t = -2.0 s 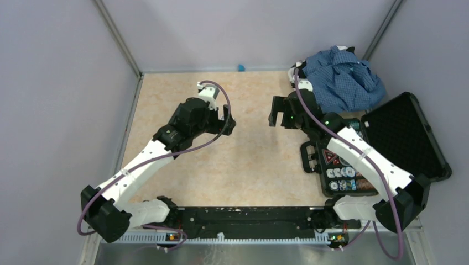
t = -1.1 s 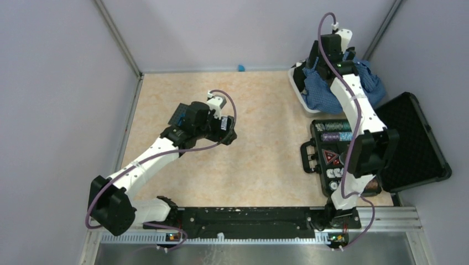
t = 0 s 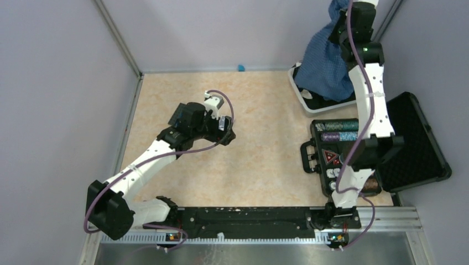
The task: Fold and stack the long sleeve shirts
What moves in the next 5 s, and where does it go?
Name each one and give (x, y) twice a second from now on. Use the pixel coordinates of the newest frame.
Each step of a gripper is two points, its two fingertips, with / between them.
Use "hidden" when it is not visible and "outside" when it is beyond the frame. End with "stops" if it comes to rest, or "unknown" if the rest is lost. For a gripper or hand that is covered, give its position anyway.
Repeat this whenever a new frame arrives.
blue checked long sleeve shirt: (328, 55) (304, 48) (285, 125) (279, 155) (279, 159) (279, 159) (277, 159) (262, 152) (263, 153) (262, 154) (251, 152)
deck of playing cards: (226, 124) (226, 124) (226, 124) (226, 125) (223, 125) (210, 120) (184, 118) (184, 118) (184, 118) (184, 118) hidden
dark baseplate with blue brick: (185, 116) (185, 116) (185, 116) (185, 116) (185, 116) (183, 116) (160, 115) stops
robot's left gripper: (218, 129)/(235, 136) (221, 126)/(237, 132) (215, 119)/(233, 124) (223, 130)/(240, 132) (239, 128)/(254, 125) (223, 120)/(237, 115) (196, 117)/(210, 109) (200, 105)/(214, 99) (237, 141)/(254, 146) (258, 169)/(261, 171) (212, 135)/(212, 135)
robot's right gripper: (333, 30)/(334, 30) outside (286, 62)/(286, 62) (278, 115)/(278, 116) (281, 129)/(281, 129) (282, 130)/(282, 130) (275, 131)/(275, 131) (232, 103)/(248, 103) (267, 111)/(288, 112) (283, 120)/(304, 122) (282, 131)/(301, 132)

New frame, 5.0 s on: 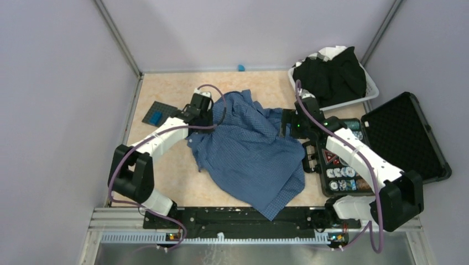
robot's left gripper: (211, 131)/(211, 131) (211, 113)/(224, 114) (254, 156)/(268, 166) (256, 173)/(256, 173) (214, 164)/(214, 164) (209, 165)/(209, 165) (223, 172)/(223, 172) (217, 155)/(234, 163) (199, 115)/(214, 115) (200, 124)/(213, 123) (208, 117)/(208, 117)
robot's right gripper: (280, 132)/(300, 133) (279, 143)/(299, 143) (287, 133)/(304, 135) (288, 132)/(304, 134) (275, 124)/(293, 125) (270, 122)/(279, 121) (303, 124)/(304, 124) (287, 116)/(305, 118) (250, 91)/(264, 88) (241, 109)/(253, 105) (257, 105)/(257, 105)

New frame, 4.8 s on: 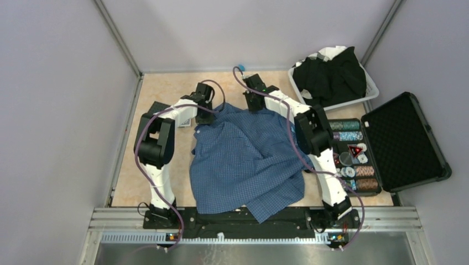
blue checked long sleeve shirt: (254, 160) (246, 144) (240, 140) (239, 140) (239, 140) (239, 140) (239, 140) (233, 138) (228, 135) (225, 135) (222, 135)
robot's left gripper: (208, 124)/(208, 124) (202, 88)/(202, 88) (194, 69)/(212, 68) (180, 112)/(195, 110) (192, 121)/(209, 120) (178, 130)/(195, 126) (170, 110)/(180, 105) (176, 107)/(179, 106) (168, 78)/(168, 78) (166, 80)/(181, 75) (192, 110)/(208, 107)
robot's right gripper: (253, 110)/(253, 110) (269, 71)/(269, 71) (271, 61)/(284, 65) (266, 100)/(280, 102) (282, 116)/(297, 118) (264, 129)/(277, 127) (263, 135)/(273, 133) (264, 136)/(273, 135) (263, 140)/(271, 138) (258, 123)/(270, 122) (264, 117)/(278, 115)

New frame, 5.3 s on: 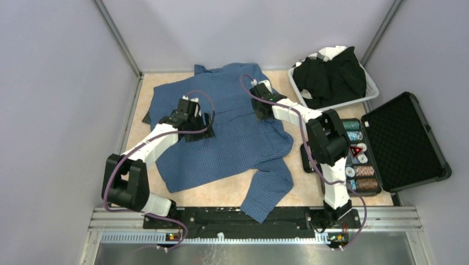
blue checked long sleeve shirt: (221, 135) (221, 135) (222, 135) (223, 135) (223, 135) (223, 135) (222, 131) (220, 126) stops
robot's left gripper: (199, 138)/(214, 135) (198, 157)/(212, 151) (196, 158)/(208, 151) (195, 159)/(209, 152) (227, 172)/(243, 176) (252, 195)/(264, 208) (256, 196)/(256, 196) (258, 138)/(258, 138) (233, 110)/(233, 110) stops
robot's right gripper: (262, 117)/(275, 113) (263, 117)/(269, 115) (277, 113)/(277, 113) (291, 109)/(294, 109) (289, 105)/(304, 106) (293, 105)/(308, 108) (296, 103)/(311, 106) (292, 113)/(307, 115) (276, 121)/(292, 121) (251, 133)/(267, 127) (241, 129)/(255, 121)

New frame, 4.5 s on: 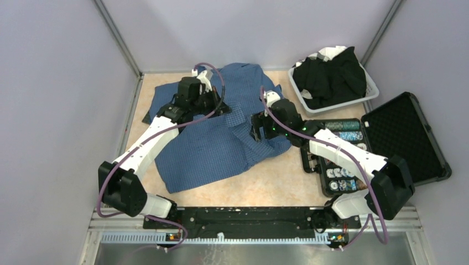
robot's left gripper: (231, 110)/(231, 110) (233, 112)/(233, 112) (234, 117)/(234, 117) (228, 119)/(230, 118) (189, 167)/(197, 159) (180, 189)/(184, 184) (182, 189)/(184, 186) (182, 186)/(183, 185) (186, 190)/(191, 183) (186, 182)/(186, 182) (183, 159)/(183, 159)
robot's right gripper: (251, 132)/(266, 126) (241, 129)/(254, 121) (234, 124)/(248, 117) (242, 124)/(242, 124) (250, 126)/(250, 126) (249, 122)/(249, 122) (251, 120)/(251, 120) (252, 117)/(252, 117) (253, 118)/(253, 118) (253, 118)/(253, 118) (244, 93)/(244, 93)

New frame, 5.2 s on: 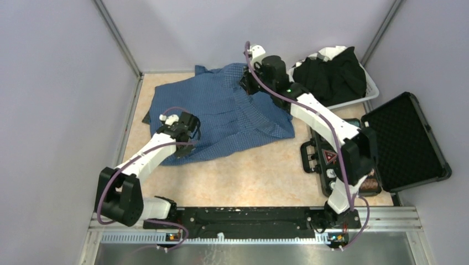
robot's left gripper: (183, 154)/(183, 154) (172, 146)/(179, 142) (163, 146)/(170, 141) (165, 146)/(171, 142) (163, 145)/(168, 141) (165, 144)/(165, 144) (163, 145)/(165, 143) (163, 146)/(166, 144) (164, 145)/(164, 145) (162, 140)/(162, 140) (160, 141)/(160, 141)

